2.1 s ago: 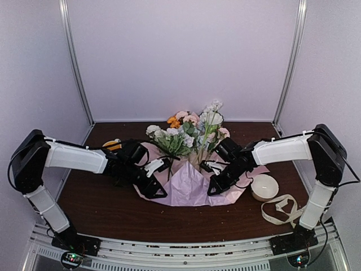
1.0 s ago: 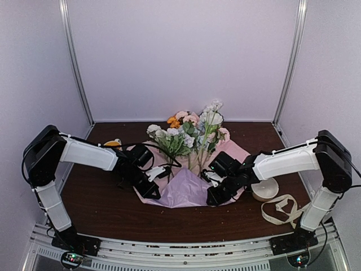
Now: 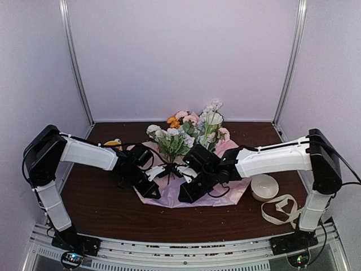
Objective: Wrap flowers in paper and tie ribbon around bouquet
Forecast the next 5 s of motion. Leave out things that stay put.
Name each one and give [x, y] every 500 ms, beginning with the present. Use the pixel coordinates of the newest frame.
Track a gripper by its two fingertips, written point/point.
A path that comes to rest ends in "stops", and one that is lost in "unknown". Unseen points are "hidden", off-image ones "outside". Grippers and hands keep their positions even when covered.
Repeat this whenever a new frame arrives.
robot's left gripper: [159, 197]/[159, 197] [154, 190]/[159, 195] [124, 177]/[134, 178] [131, 159]/[131, 159] [131, 155]/[131, 155] [127, 155]/[127, 155] [119, 157]/[119, 157] [100, 163]/[100, 163] [107, 172]/[115, 170] [117, 170]/[129, 164] [128, 168]/[128, 168]
robot's right gripper: [180, 200]/[182, 198] [188, 207]/[189, 206] stops

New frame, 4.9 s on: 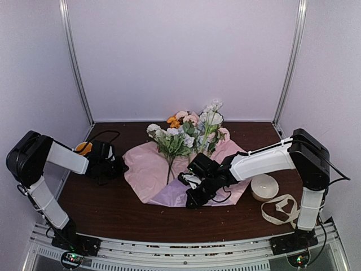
pink and purple wrapping paper: [191, 174] [191, 174] [193, 173] [202, 172] [206, 173] [205, 174] [205, 174] [204, 173] [202, 171] stops
robot's left gripper: [127, 168]/[128, 168] [128, 163]/[128, 162] [133, 150]/[134, 150] [167, 133]/[167, 133] [184, 138]/[184, 138] [186, 138]/[186, 138] [185, 138]/[185, 138] [181, 137]/[186, 137] [166, 129]/[178, 132] [166, 134]/[176, 140] [183, 130]/[192, 138]
robot's right gripper: [188, 206]/[188, 206] [179, 202]/[179, 202] [178, 198]/[178, 198] [176, 198]/[176, 198] [182, 194]/[182, 194] [188, 172]/[193, 172] [182, 171]/[192, 169] [188, 176]/[189, 176] [197, 177]/[198, 177] [198, 179]/[198, 179] [199, 185]/[199, 185]

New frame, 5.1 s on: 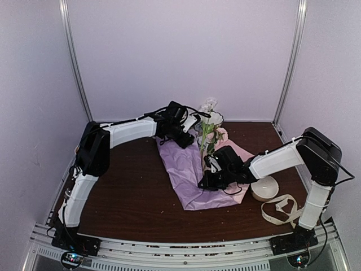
robot's left gripper: [183, 134]/[192, 143] [176, 133]/[187, 141] [138, 128]/[151, 130] [150, 152]/[161, 151] [158, 151]/[164, 148] [161, 147]/[161, 147] [159, 154]/[160, 154] [181, 190]/[181, 190] [170, 176]/[170, 176] [157, 161]/[157, 161] [175, 171]/[175, 171]

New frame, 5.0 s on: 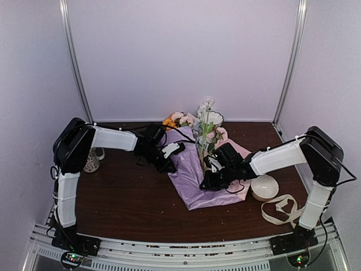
robot's left gripper: [174, 171]/[174, 171] [163, 163]/[163, 163] [158, 161]/[158, 161] [185, 194]/[186, 196] [186, 196]/[187, 198] [185, 196]/[186, 199] [186, 200]/[187, 203] [190, 201]/[190, 203] [187, 203]/[187, 204] [187, 190]/[187, 193] [185, 202]/[185, 205]
robot's right gripper: [201, 187]/[201, 187] [201, 188]/[201, 188] [201, 188]/[201, 188] [201, 187]/[201, 188] [199, 187]/[202, 188] [197, 191]/[202, 193] [199, 192]/[200, 192] [200, 193]/[200, 193] [198, 193]/[199, 193] stops

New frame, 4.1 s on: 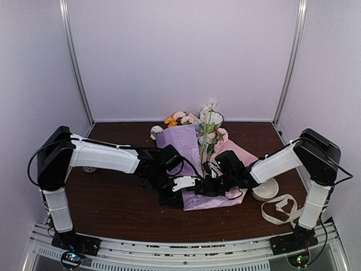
robot's left gripper: [182, 205]/[183, 207] [186, 192]/[186, 195] [186, 203]/[186, 206] [179, 210]/[178, 213] [176, 186]/[177, 189] [158, 170]/[160, 173] [177, 158]/[179, 162] [173, 177]/[175, 180] [158, 169]/[161, 171] [180, 180]/[181, 184] [173, 182]/[174, 185]

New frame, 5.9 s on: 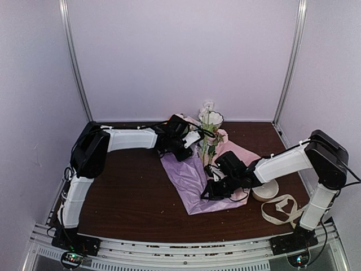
pink and purple wrapping paper: [205, 173] [205, 173] [205, 173] [205, 173] [205, 172] [205, 170] [204, 169] [195, 169] [191, 171] stops
robot's left gripper: [188, 150]/[191, 156] [189, 150]/[192, 156] [190, 151]/[193, 155] [190, 151]/[193, 155] [190, 151]/[193, 155] [190, 151]/[193, 155] [190, 151]/[193, 155] [190, 151]/[193, 156] [187, 149]/[191, 153] [185, 138]/[190, 142] [167, 139]/[173, 141]
robot's right gripper: [201, 198]/[203, 198] [219, 163]/[232, 165] [260, 173]/[270, 182] [254, 170]/[262, 180] [248, 159]/[254, 169] [238, 153]/[244, 163] [233, 160]/[237, 164] [205, 147]/[205, 147] [192, 166]/[192, 166] [191, 177]/[192, 177] [193, 174]/[194, 174]

